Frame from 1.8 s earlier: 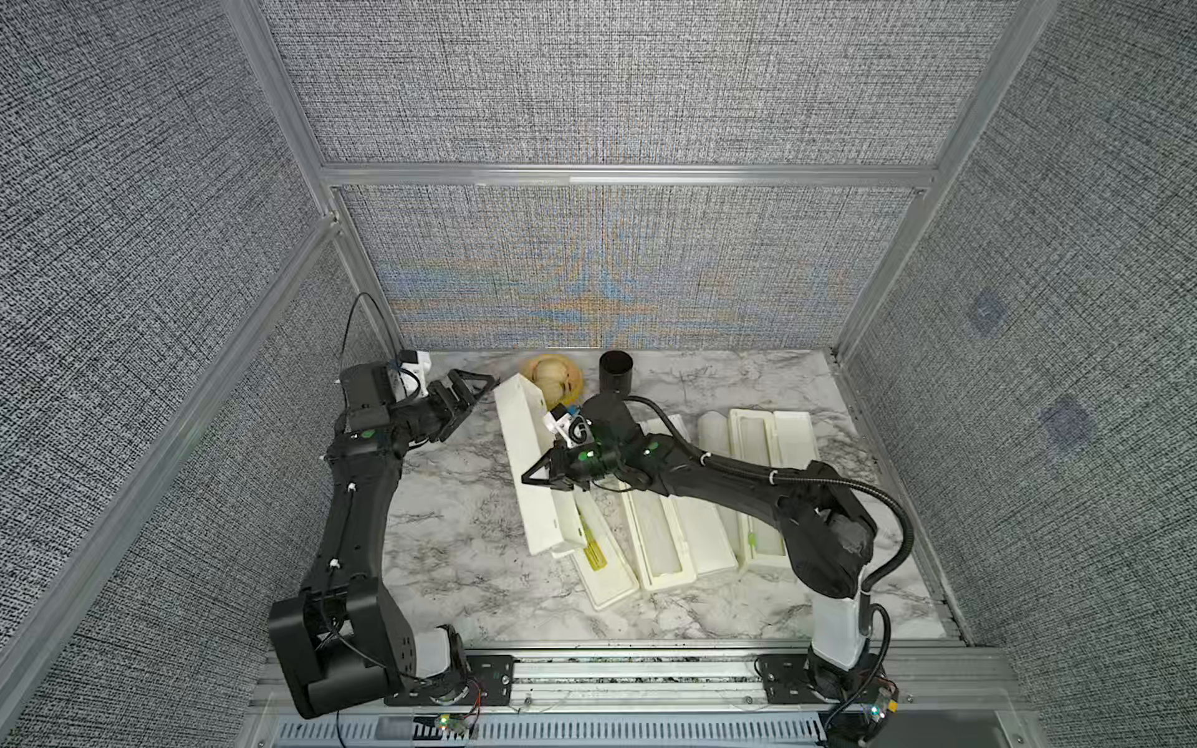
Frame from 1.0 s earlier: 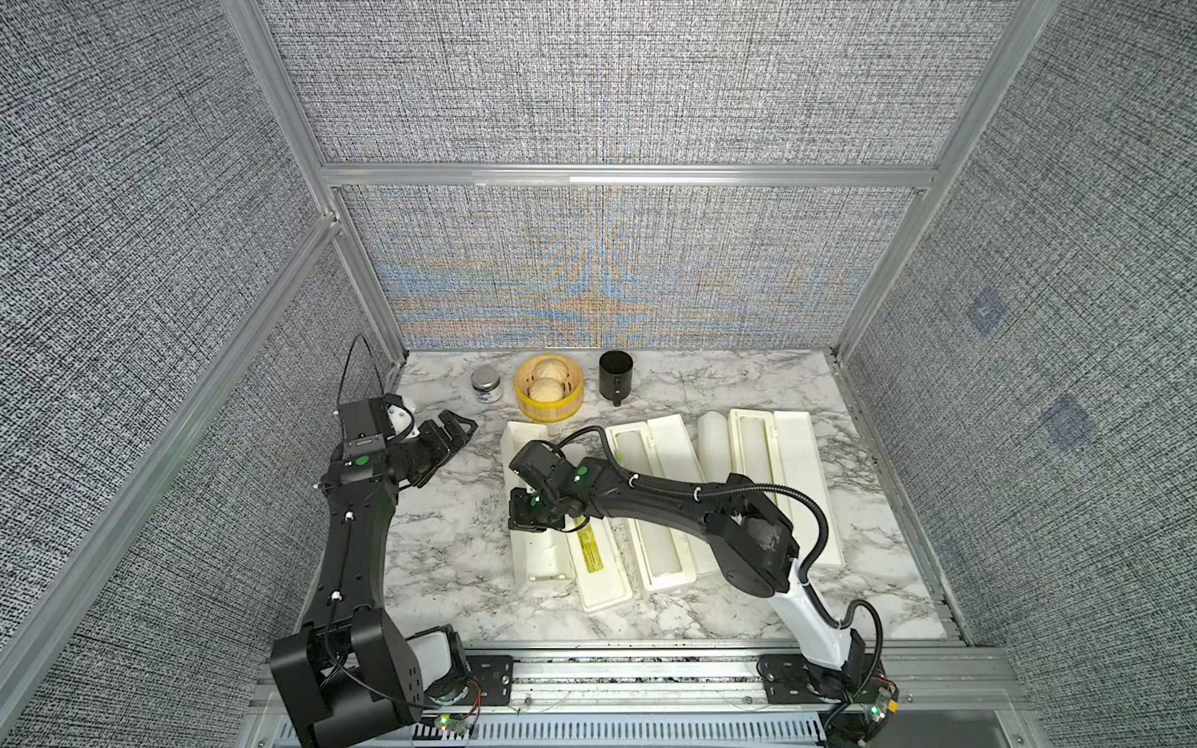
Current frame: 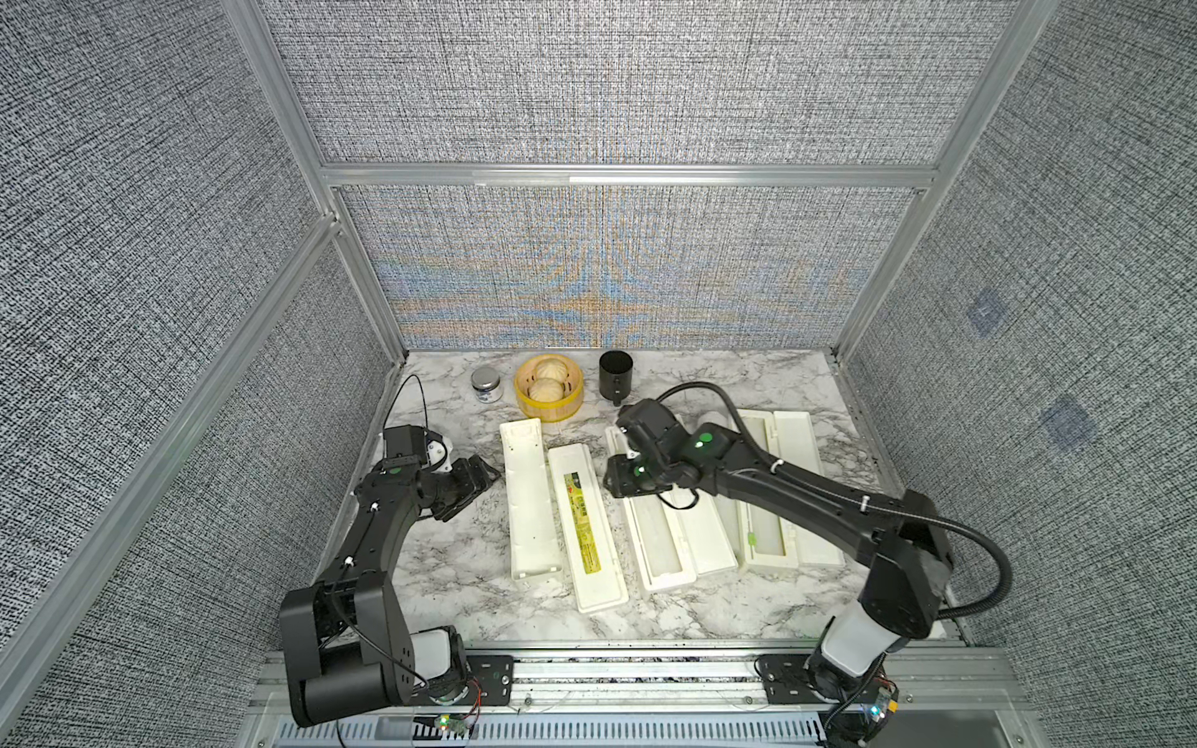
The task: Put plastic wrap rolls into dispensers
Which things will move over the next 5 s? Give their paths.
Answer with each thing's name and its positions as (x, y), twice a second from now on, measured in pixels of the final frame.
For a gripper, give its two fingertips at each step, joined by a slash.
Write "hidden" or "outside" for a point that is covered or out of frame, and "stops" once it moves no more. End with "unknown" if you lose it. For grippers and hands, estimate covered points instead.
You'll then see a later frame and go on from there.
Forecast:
white plastic wrap roll: (720, 484) (720, 484) (720, 484) (722, 484) (722, 478) (741, 445) (709, 442) (664, 446) (633, 433) (619, 430) (616, 435)
robot's left gripper: (473, 497)/(500, 476) (475, 500)/(502, 480) (474, 495)/(501, 474) (474, 491)/(501, 470) (473, 484)/(500, 463) (476, 468)/(503, 447) (490, 463)/(518, 443) (565, 458)/(589, 445) (614, 446)/(630, 435) (625, 445)/(640, 435) (625, 446)/(636, 436)
robot's right gripper: (605, 483)/(627, 481) (706, 468)/(726, 468) (708, 459)/(730, 460) (704, 466)/(737, 468) (699, 457)/(729, 459) (720, 423)/(751, 424) (684, 417)/(707, 422) (635, 418)/(653, 429) (603, 401)/(615, 414) stops

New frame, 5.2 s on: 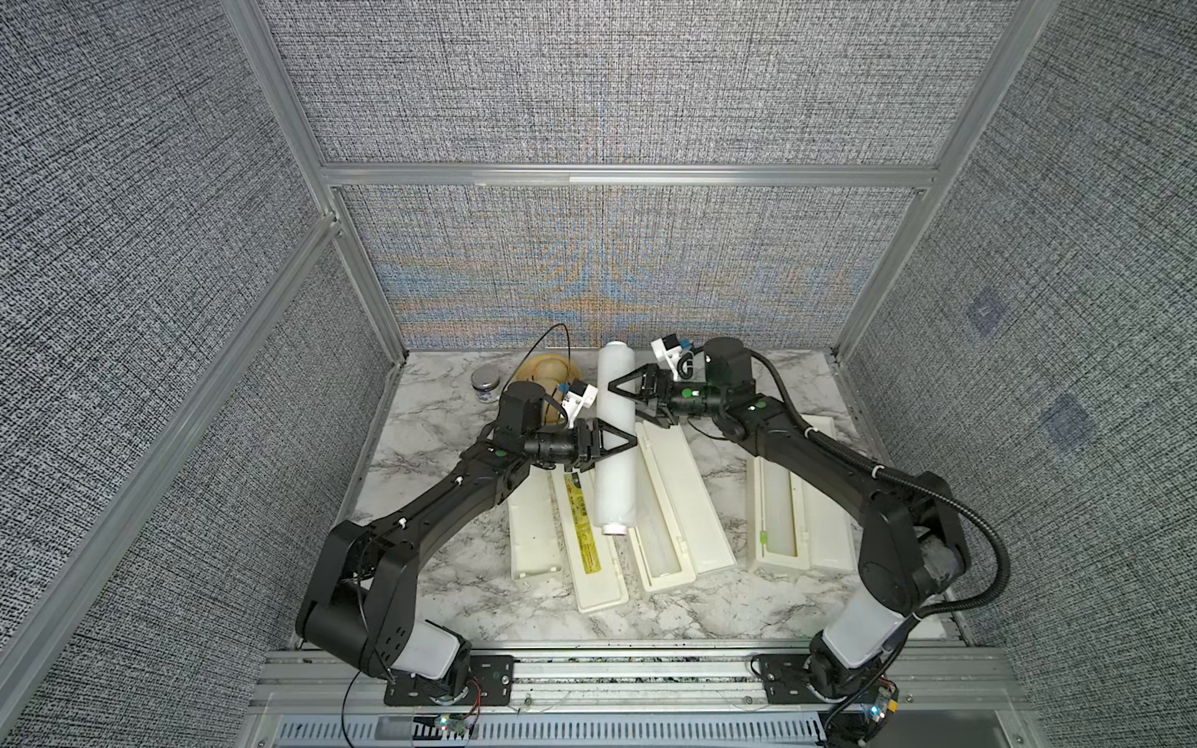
white plastic wrap roll: (615, 438) (567, 473) (535, 494) (526, 496) (527, 501) (524, 492) (523, 500) stops
robot's left gripper: (623, 451)/(635, 441) (570, 468)/(592, 456) (511, 516)/(542, 505) (512, 504)/(543, 495) (515, 509)/(546, 500) (509, 498)/(541, 490) (510, 512)/(541, 502) (505, 506)/(545, 493) (491, 493)/(533, 479) (480, 523)/(519, 503) (497, 531)/(530, 510)
robot's right gripper: (609, 386)/(625, 405) (650, 391)/(678, 407) (656, 419)/(686, 434) (658, 424)/(687, 439) (655, 425)/(683, 442) (653, 425)/(681, 442) (652, 425)/(680, 443) (651, 427)/(679, 443) (606, 463)/(647, 460) (566, 512)/(612, 501) (557, 519)/(601, 509)

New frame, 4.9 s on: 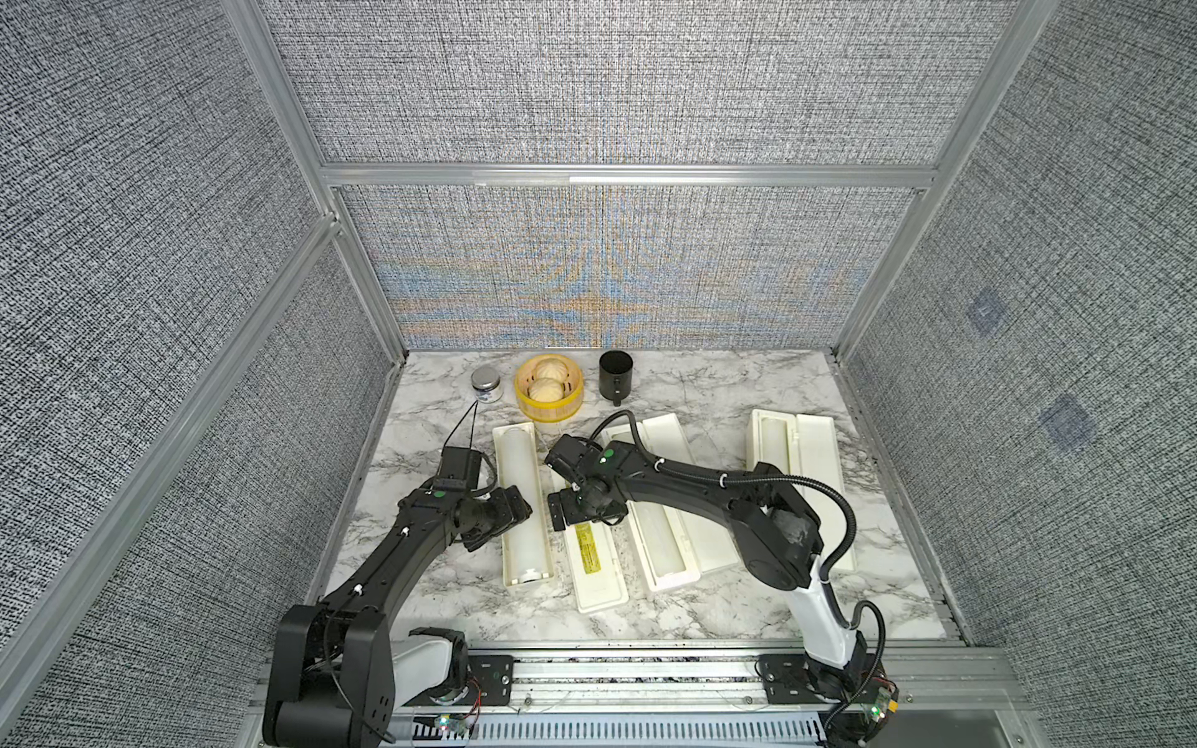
cream dispenser base: (522, 503) (522, 503) (522, 503) (522, 503) (525, 503) (527, 503) (527, 503) (546, 501) (565, 501) (572, 504) (576, 505)
dispenser lid with yellow label: (585, 527) (587, 528) (589, 529) (589, 529) (604, 511) (619, 494) (623, 490) (623, 490) (612, 492) (592, 497) (578, 503)
white plastic wrap roll: (522, 503) (522, 503) (522, 503) (522, 503) (525, 502) (527, 501) (527, 501) (546, 501) (565, 501) (569, 503) hidden
robot's left gripper: (495, 531)/(530, 511) (494, 522)/(528, 502) (490, 521)/(523, 501) (494, 523)/(526, 502) (509, 520)/(536, 501) (489, 485)/(520, 467) (503, 470)/(529, 452) (527, 491)/(552, 472) (547, 509)/(568, 487) (523, 487)/(546, 464) (525, 488)/(547, 463)
robot's right gripper: (558, 520)/(602, 511) (565, 519)/(610, 508) (560, 529)/(606, 516) (563, 534)/(607, 521) (578, 508)/(619, 497) (591, 493)/(633, 482) (596, 486)/(637, 475) (596, 488)/(637, 477) (584, 490)/(625, 483) (562, 501)/(604, 493) (554, 505)/(596, 497)

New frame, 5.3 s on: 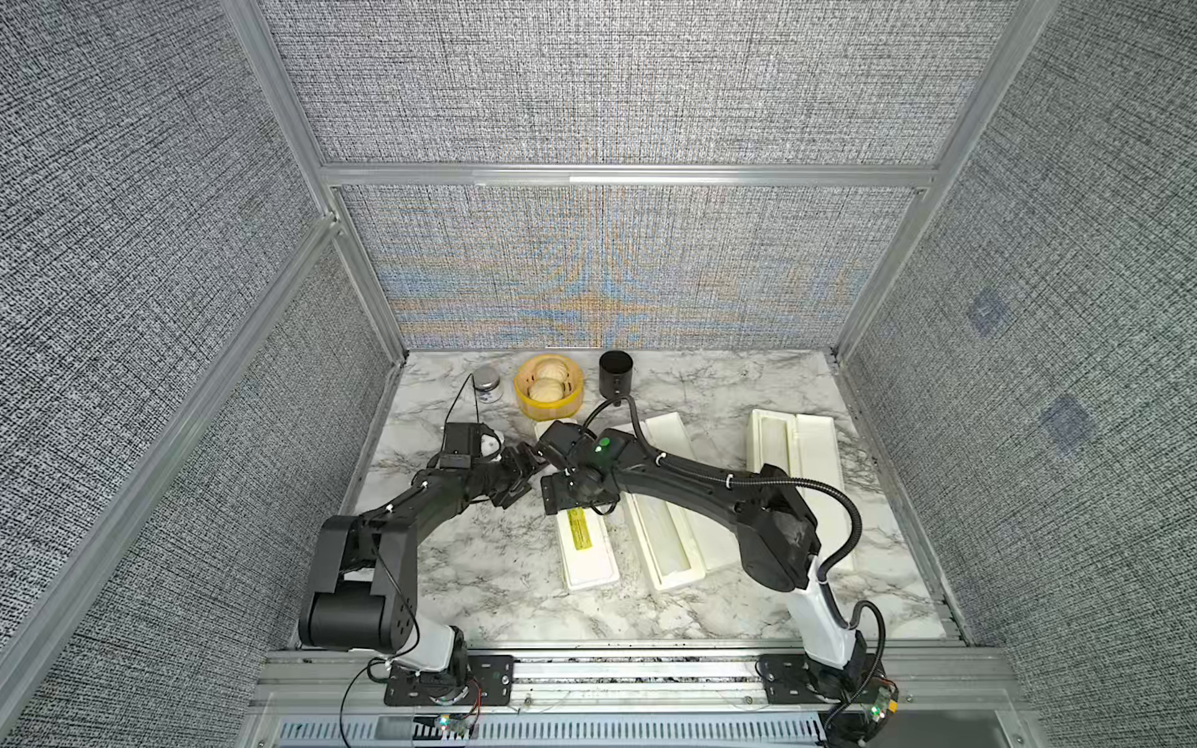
robot's left gripper: (531, 486)/(551, 460) (540, 481)/(556, 459) (543, 475)/(558, 455) (542, 475)/(558, 455) (539, 494)/(557, 471) (552, 519)/(569, 498) (554, 529)/(571, 508) (557, 532)/(575, 510) (558, 530)/(576, 509) (554, 545)/(572, 524) (555, 524)/(576, 503)
robot's right gripper: (550, 503)/(593, 495) (546, 500)/(592, 492) (570, 519)/(614, 499) (591, 594)/(619, 558) (586, 581)/(612, 550) (581, 586)/(608, 553) (583, 573)/(618, 547) (569, 559)/(601, 554) (572, 557)/(597, 558) (572, 544)/(597, 546) (582, 493)/(614, 496)

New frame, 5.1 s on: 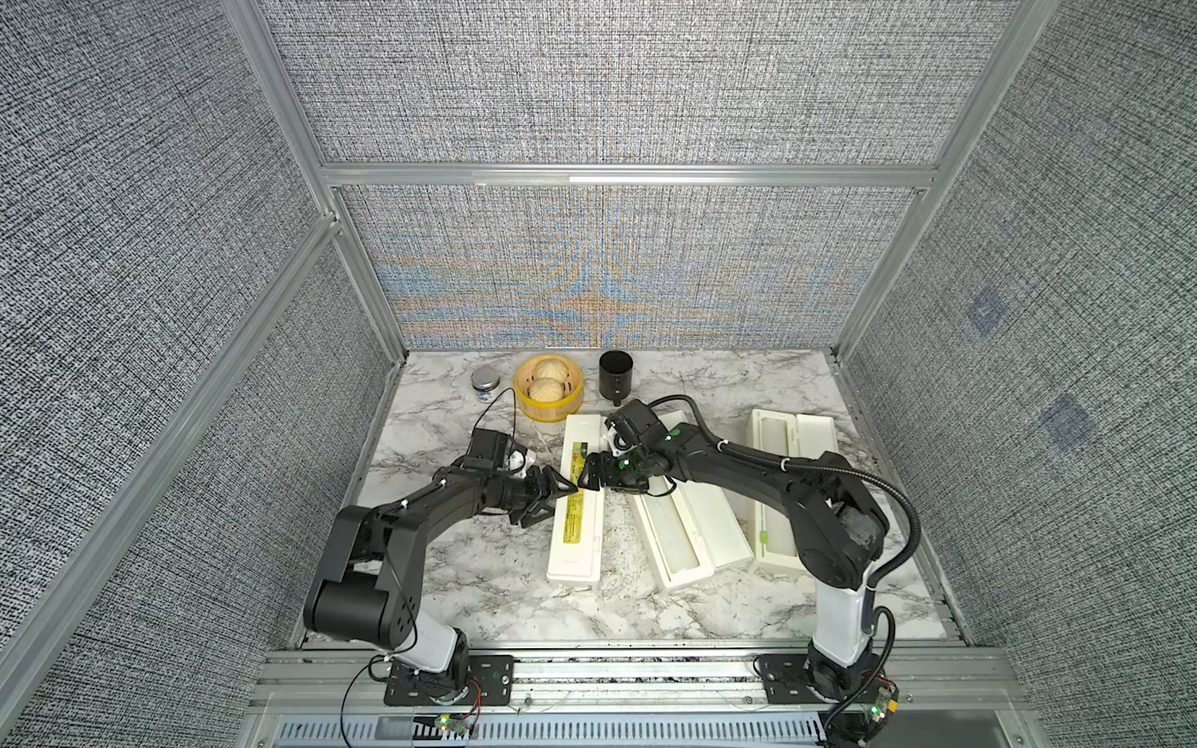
robot's left gripper: (554, 512)/(574, 491) (563, 473)/(580, 455) (558, 479)/(573, 462) (558, 494)/(573, 474) (559, 526)/(574, 506) (550, 528)/(567, 507) (530, 484)/(548, 463) (536, 470)/(549, 452) (521, 468)/(535, 447) (512, 491)/(528, 470) (514, 495)/(529, 473)
robot's right gripper: (581, 483)/(612, 486) (577, 444)/(603, 449) (569, 443)/(593, 448) (576, 451)/(611, 450) (564, 475)/(600, 474) (550, 478)/(583, 477) (548, 451)/(576, 455) (543, 441)/(565, 448) (555, 440)/(588, 441) (546, 483)/(588, 470) (546, 491)/(589, 476)

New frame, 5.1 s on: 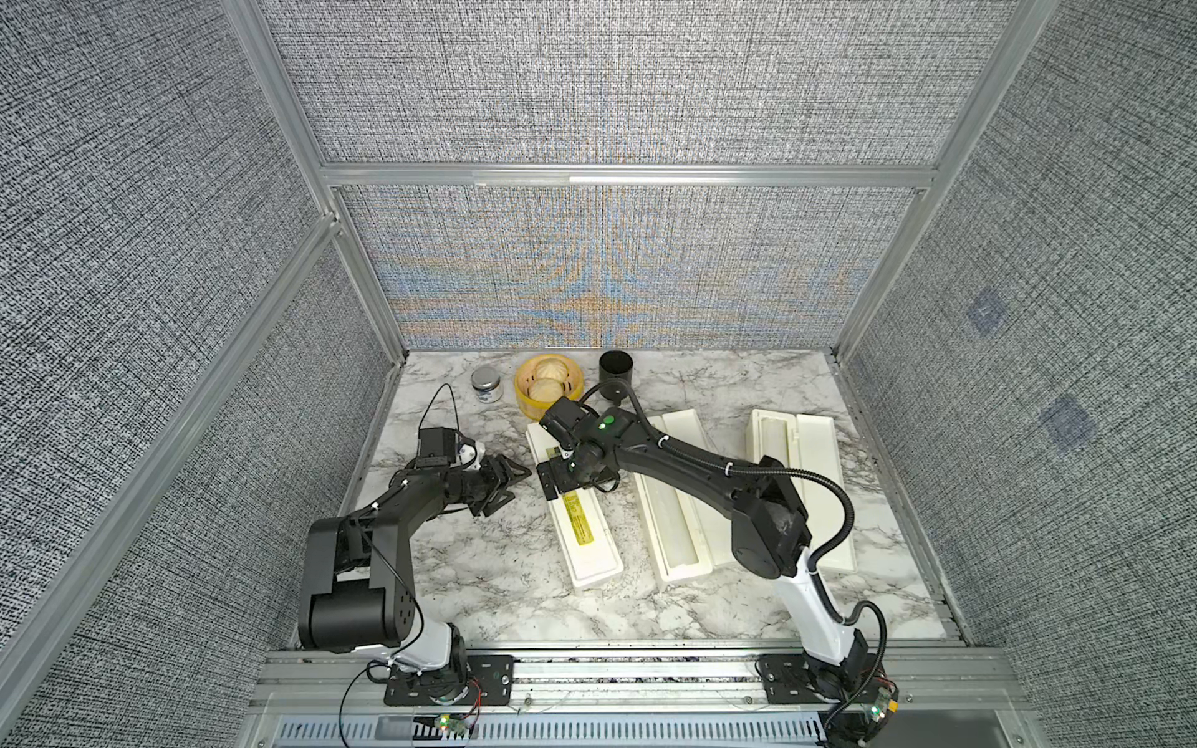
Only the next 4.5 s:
dispenser lid with yellow label: (572, 503) (572, 501) (576, 496) (593, 480) (613, 481) (612, 487) stops
robot's left gripper: (514, 495)/(530, 473) (522, 490)/(537, 469) (534, 480)/(549, 459) (534, 480)/(549, 460) (539, 489)/(553, 469) (540, 488)/(555, 468) (533, 481)/(549, 462) (466, 455)/(506, 438) (429, 463)/(477, 451) (438, 468)/(484, 462)
robot's right gripper: (547, 489)/(589, 476) (546, 487)/(586, 479) (544, 488)/(587, 476) (576, 475)/(620, 465) (592, 479)/(632, 468) (567, 527)/(602, 518) (562, 520)/(598, 513) (692, 444)/(737, 441) (762, 454)/(810, 456) (756, 449)/(800, 448)

